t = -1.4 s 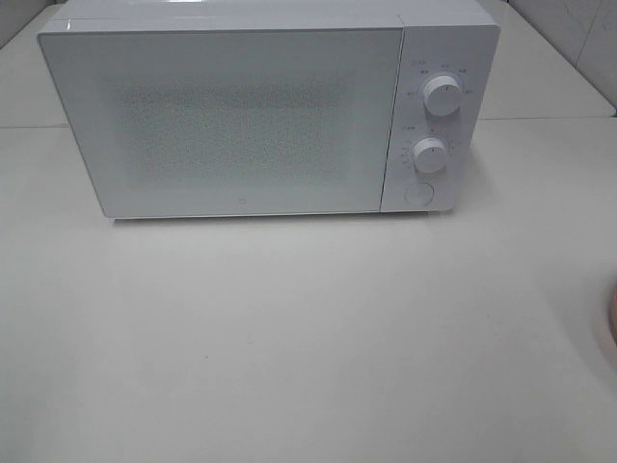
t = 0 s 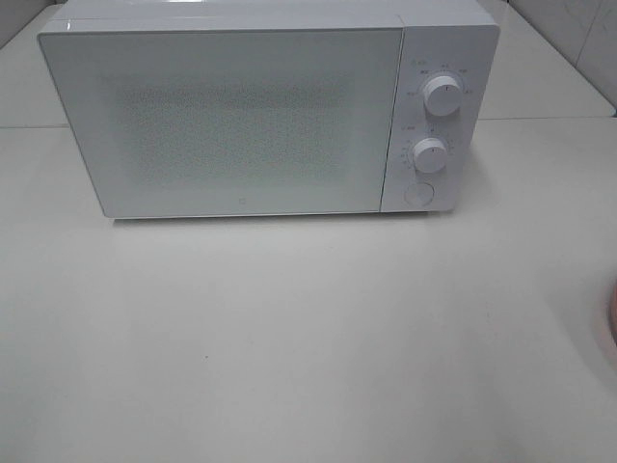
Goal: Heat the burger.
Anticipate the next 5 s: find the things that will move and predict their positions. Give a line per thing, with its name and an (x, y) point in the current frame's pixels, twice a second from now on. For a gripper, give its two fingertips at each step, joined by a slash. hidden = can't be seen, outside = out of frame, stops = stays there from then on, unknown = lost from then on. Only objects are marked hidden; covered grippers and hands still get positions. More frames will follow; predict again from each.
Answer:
black robot gripper: outside outside outside (512, 180)/(557, 166) (457, 213)/(499, 203) (442, 218)/(464, 212) (442, 215)/(451, 211) (430, 205)/(436, 202) (425, 201)/(430, 197) (427, 198)/(431, 194) (420, 200)/(424, 196)

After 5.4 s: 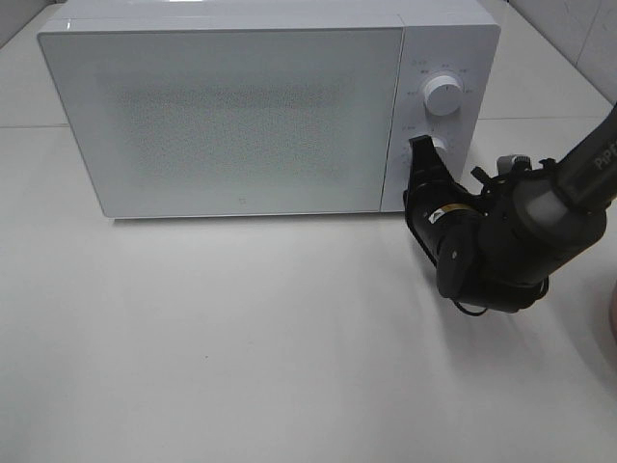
white microwave door: (231, 123) (231, 123) (231, 123) (231, 123) (227, 140) (222, 156) (169, 205) (154, 213) (143, 220) stops

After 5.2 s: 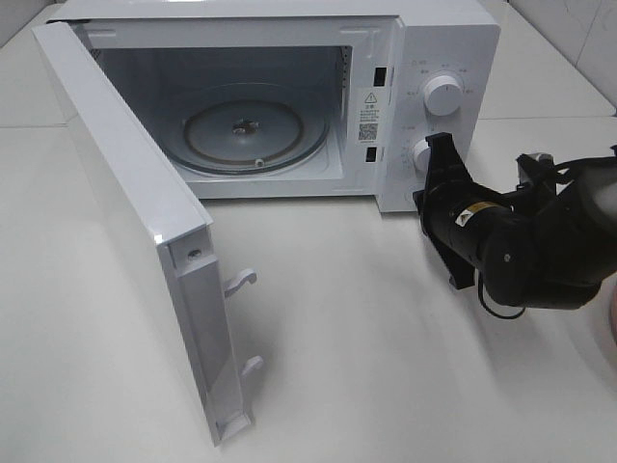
pink plate: (615, 314) (615, 314) (615, 314) (615, 314) (615, 314) (615, 314) (615, 314) hidden hidden (614, 333) (607, 313)
black robot gripper: (417, 200)/(422, 195) (439, 229)/(449, 227) (444, 283)/(472, 290) (497, 316)/(529, 310) (550, 348)/(587, 330) (571, 370)/(611, 345) (579, 373)/(611, 351) (608, 372)/(615, 356) (605, 365)/(614, 350) (586, 357)/(602, 340) (586, 361)/(598, 340)

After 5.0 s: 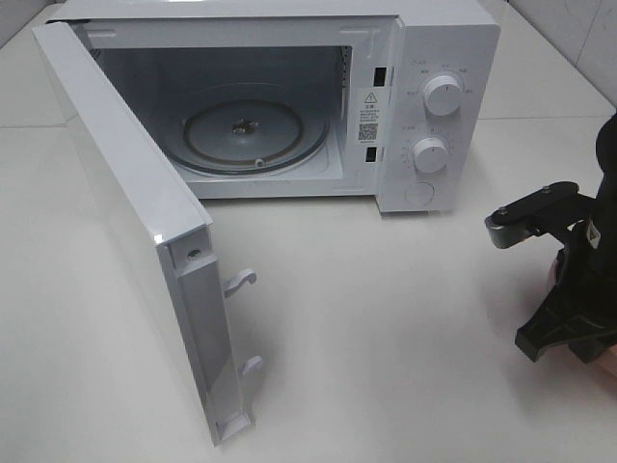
pink plate: (607, 313) (596, 280) (583, 289) (517, 285) (443, 278) (419, 282) (377, 266) (318, 230) (286, 212) (283, 193) (287, 184)
burger: hidden hidden (578, 241) (490, 234) (392, 242) (368, 248) (326, 239) (271, 200) (239, 180) (244, 161) (251, 154)
black robot gripper: (586, 361)/(598, 340) (569, 323)/(575, 304) (588, 304)/(591, 282) (550, 272)/(552, 246) (478, 264)/(479, 239) (451, 272)/(447, 248) (414, 254)/(409, 230) (359, 214)/(354, 191) (322, 196)/(317, 172) (318, 174)/(313, 152) (321, 160)/(316, 138)

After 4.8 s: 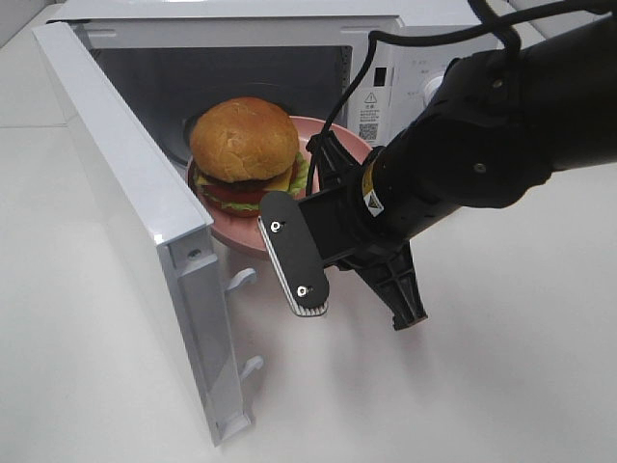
pink plate: (283, 187) (291, 180) (275, 167) (264, 155) (252, 143) (237, 132) (230, 124) (235, 119) (246, 116) (255, 115) (244, 113)
burger: (247, 156) (257, 151) (242, 140) (231, 128) (220, 116) (206, 105) (199, 99) (204, 94) (216, 92) (226, 92) (215, 90)
black robot gripper: (318, 164)/(313, 142) (325, 154)/(321, 133) (311, 138)/(308, 117) (298, 125)/(294, 105) (284, 112)/(280, 92) (267, 100)/(263, 81) (257, 93)/(254, 74) (260, 89)/(257, 70) (268, 88)/(265, 68) (275, 89)/(272, 69) (266, 87)/(263, 68)

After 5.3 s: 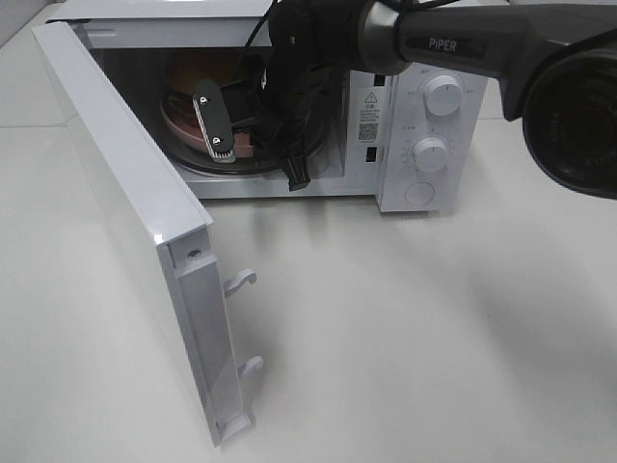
black robot gripper: (259, 85)/(256, 66) (258, 87)/(255, 68) (258, 90)/(254, 70) (259, 98)/(255, 72) (262, 106)/(256, 75) (268, 113)/(263, 77) (275, 117)/(270, 81) (303, 124)/(298, 89) (337, 132)/(333, 97) (379, 162)/(376, 124) (427, 205)/(425, 162)

